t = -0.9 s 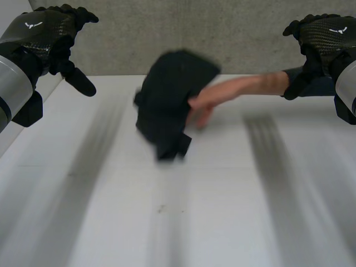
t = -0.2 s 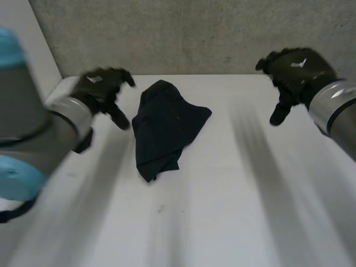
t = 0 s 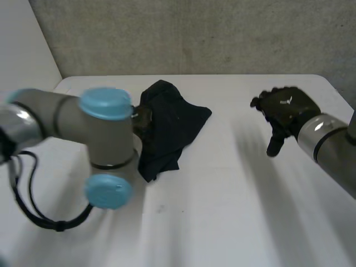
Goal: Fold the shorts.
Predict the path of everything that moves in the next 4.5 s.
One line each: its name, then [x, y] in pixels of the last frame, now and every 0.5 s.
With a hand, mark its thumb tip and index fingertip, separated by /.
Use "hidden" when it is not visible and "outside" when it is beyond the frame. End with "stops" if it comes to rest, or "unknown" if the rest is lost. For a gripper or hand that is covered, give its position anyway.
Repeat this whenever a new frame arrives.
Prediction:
dark shorts: [165, 127] [162, 126] [154, 141] [154, 142] [150, 127] [156, 129] [171, 149] [182, 164] [181, 162] [180, 161]
left robot hand: [145, 149]/[151, 114] [144, 127]/[150, 114] [133, 108]/[141, 95] [132, 112]/[139, 98] [114, 97]/[121, 83] [109, 86]/[116, 63] [118, 86]/[125, 46] [124, 99]/[131, 48] [119, 162]/[127, 124] [113, 225]/[123, 200]
right robot hand: [271, 154]/[251, 105] [262, 154]/[246, 107] [187, 161]/[176, 135] [178, 188]/[175, 147] [204, 137]/[199, 108] [227, 98]/[218, 73] [232, 102]/[222, 64] [237, 114]/[225, 68] [240, 155]/[229, 122] [244, 196]/[233, 177]

